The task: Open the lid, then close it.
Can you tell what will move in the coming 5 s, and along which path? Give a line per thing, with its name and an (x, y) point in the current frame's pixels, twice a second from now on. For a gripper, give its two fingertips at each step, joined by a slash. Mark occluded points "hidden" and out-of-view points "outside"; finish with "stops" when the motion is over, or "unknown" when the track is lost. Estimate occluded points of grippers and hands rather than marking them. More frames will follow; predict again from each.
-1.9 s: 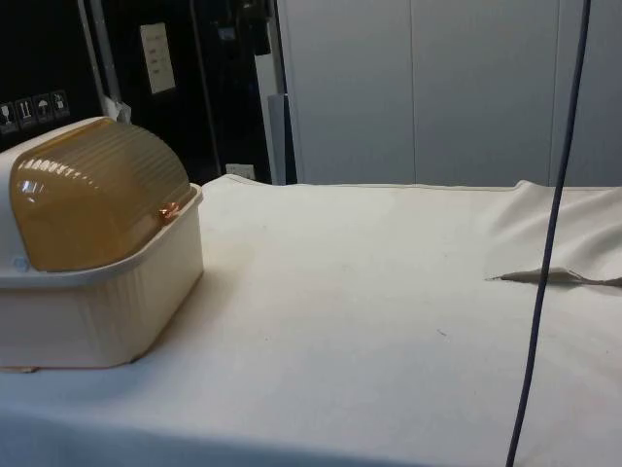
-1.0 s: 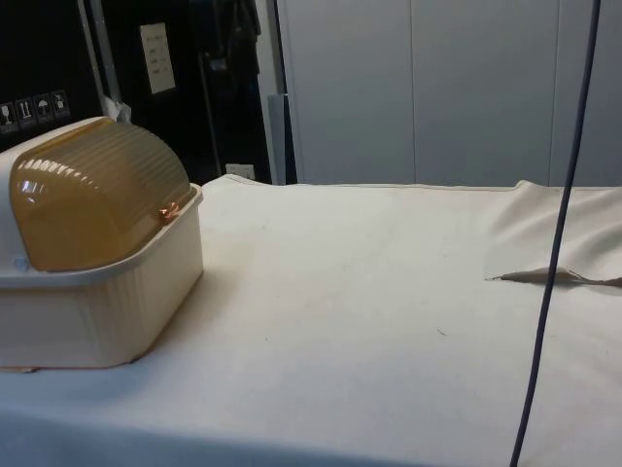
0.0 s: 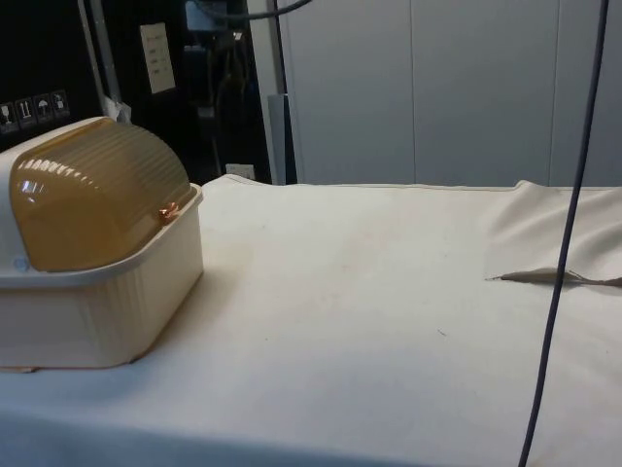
black two-finger gripper: (208, 136)/(235, 120) (201, 160)/(226, 142) (193, 178)/(218, 159) (186, 196)/(209, 176) (178, 212)/(203, 191) (178, 218)/(200, 201) (182, 220)/(191, 213) (179, 221)/(186, 215) (177, 221)/(182, 216) (176, 220)/(181, 215) (170, 214)/(175, 209)

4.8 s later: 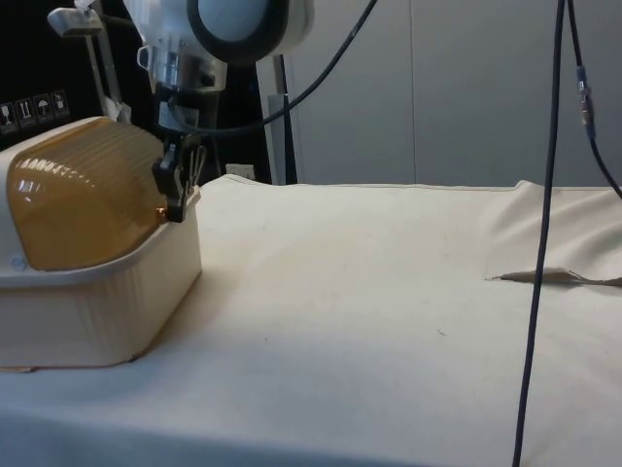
translucent amber lid: (94, 196) (82, 191) (71, 186) (61, 182) (61, 180) stops
black two-finger gripper: (175, 220)/(180, 215) (163, 205)/(168, 200) (151, 190)/(157, 186) (138, 176)/(144, 172) (119, 164)/(125, 160) (100, 152)/(106, 148) (82, 140)/(87, 137) (66, 118)/(73, 114) (52, 83)/(59, 79) (43, 59)/(51, 55) (38, 45)/(46, 41)

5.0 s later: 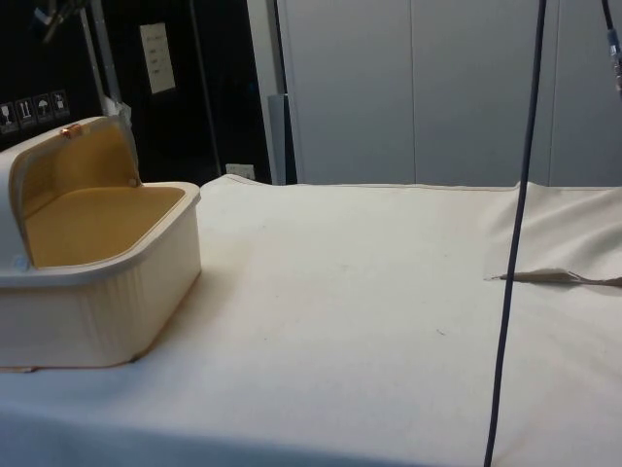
black two-finger gripper: (38, 45)/(46, 41) (33, 48)/(52, 42) (29, 50)/(58, 42) (20, 60)/(59, 50) (7, 75)/(56, 61) (13, 82)/(42, 73) (20, 85)/(33, 80) (27, 100)/(34, 97) (36, 116)/(43, 112) (44, 124)/(51, 120) (50, 130)/(57, 126)

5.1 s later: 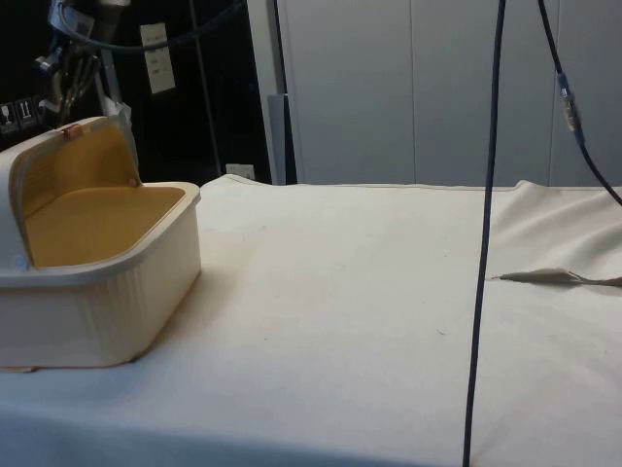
translucent amber lid: (58, 176) (59, 176) (63, 176) (68, 177) (73, 180) (79, 186) (89, 193) (95, 196) stops
black two-finger gripper: (52, 131)/(58, 127) (58, 133)/(65, 129) (67, 134)/(74, 131) (82, 140)/(89, 137) (104, 149)/(111, 146) (128, 164)/(135, 161) (149, 184)/(155, 182) (169, 197)/(175, 194) (189, 194)/(195, 191) (205, 185)/(210, 183) (211, 182)/(217, 179)

